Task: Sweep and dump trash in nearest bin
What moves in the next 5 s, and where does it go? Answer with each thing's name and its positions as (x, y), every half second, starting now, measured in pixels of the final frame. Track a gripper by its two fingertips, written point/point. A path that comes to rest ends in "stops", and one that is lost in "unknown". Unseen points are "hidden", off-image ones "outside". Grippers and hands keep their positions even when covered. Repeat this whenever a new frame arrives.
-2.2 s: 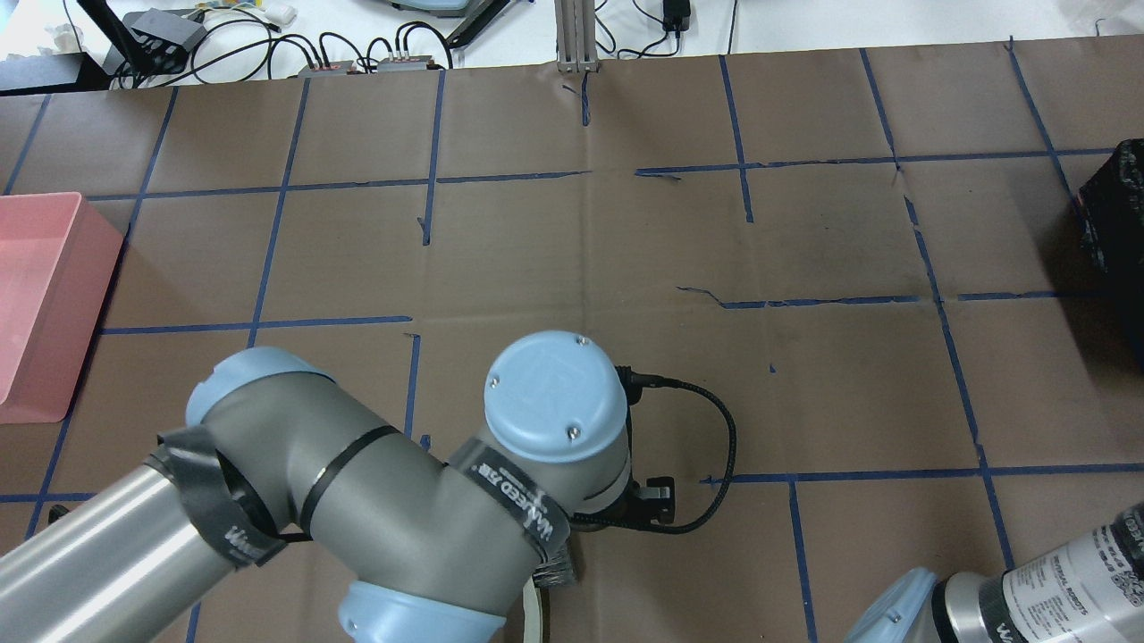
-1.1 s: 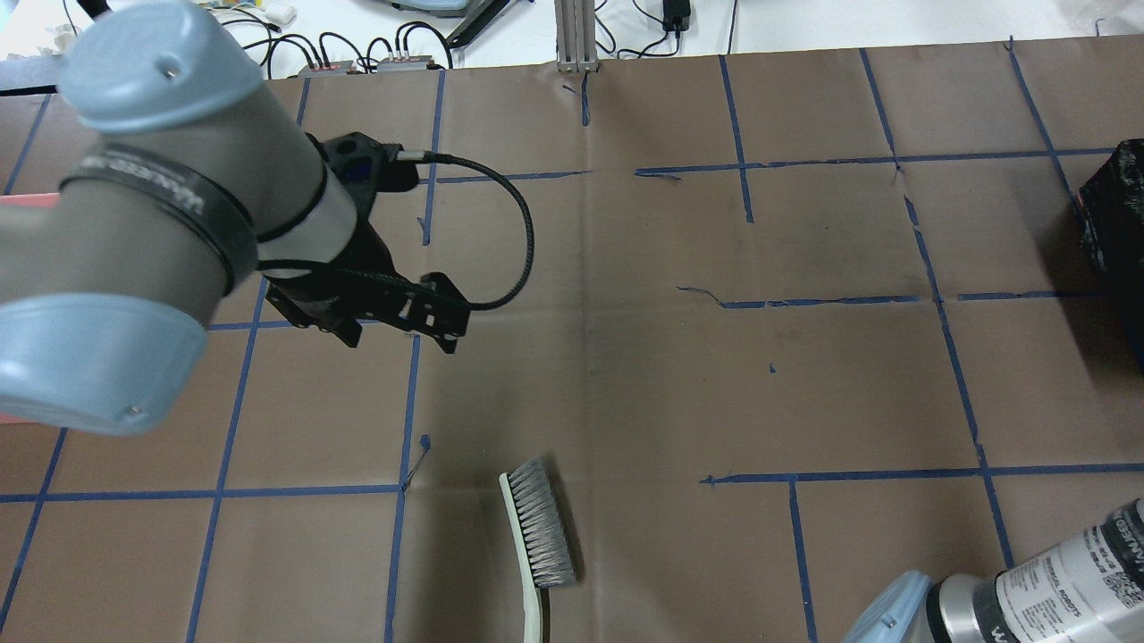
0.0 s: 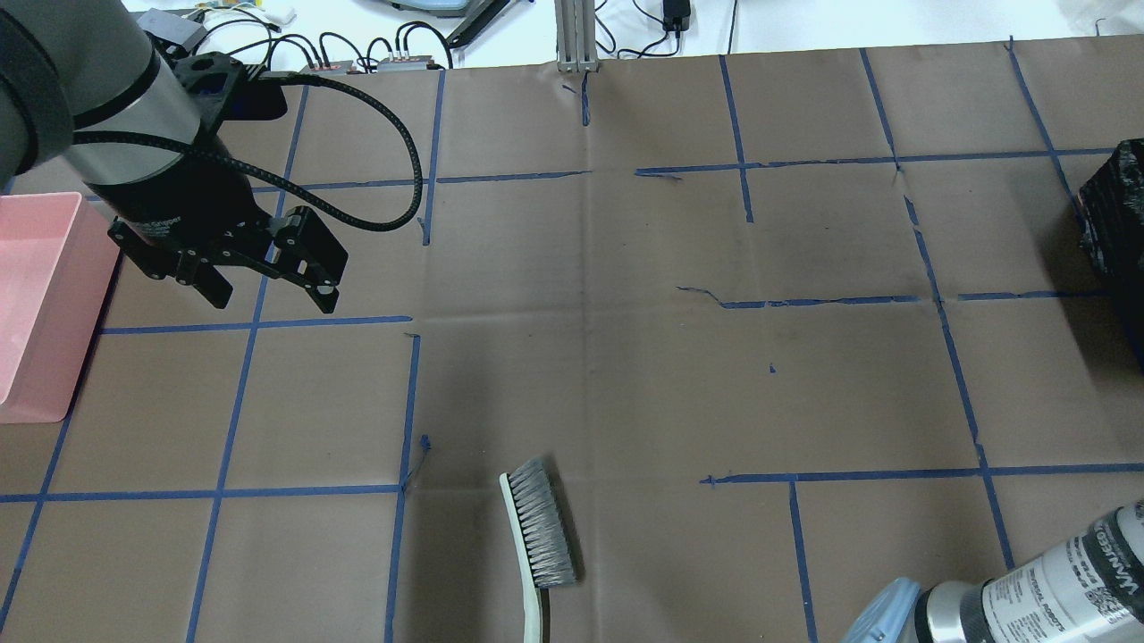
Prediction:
pale green dustpan: hidden hidden hidden hidden (1137, 197) (1096, 169) (1005, 134) (898, 118) (799, 118) (661, 150) (589, 176)
robot's right gripper: outside outside outside outside outside outside outside (989, 158)/(1006, 135) (848, 179)/(870, 164) (724, 208)/(748, 197) (613, 230)/(637, 222)

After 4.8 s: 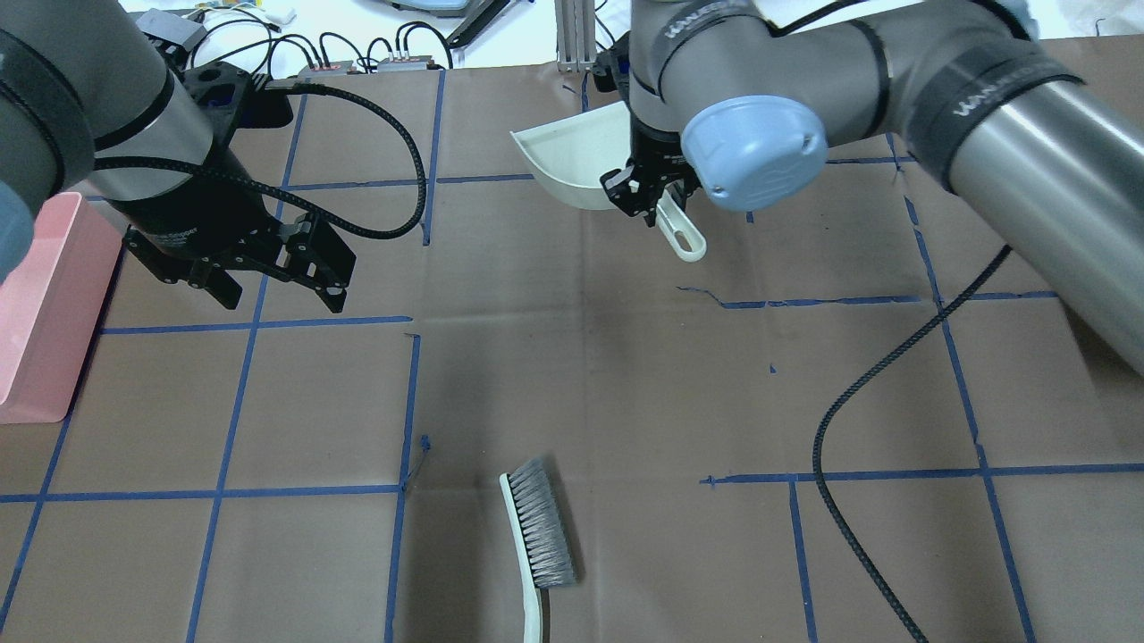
pale green dustpan: (601, 164) (568, 197) (573, 220) stops
robot's right gripper: (651, 221)/(675, 211) (580, 249)/(603, 244) (572, 273)/(595, 270) (565, 274)/(586, 271) (565, 273)/(586, 270) (563, 273)/(592, 270) (556, 253)/(623, 246) (600, 241)/(676, 230) (697, 229)/(781, 215) (793, 228)/(888, 217) (810, 241)/(908, 232)

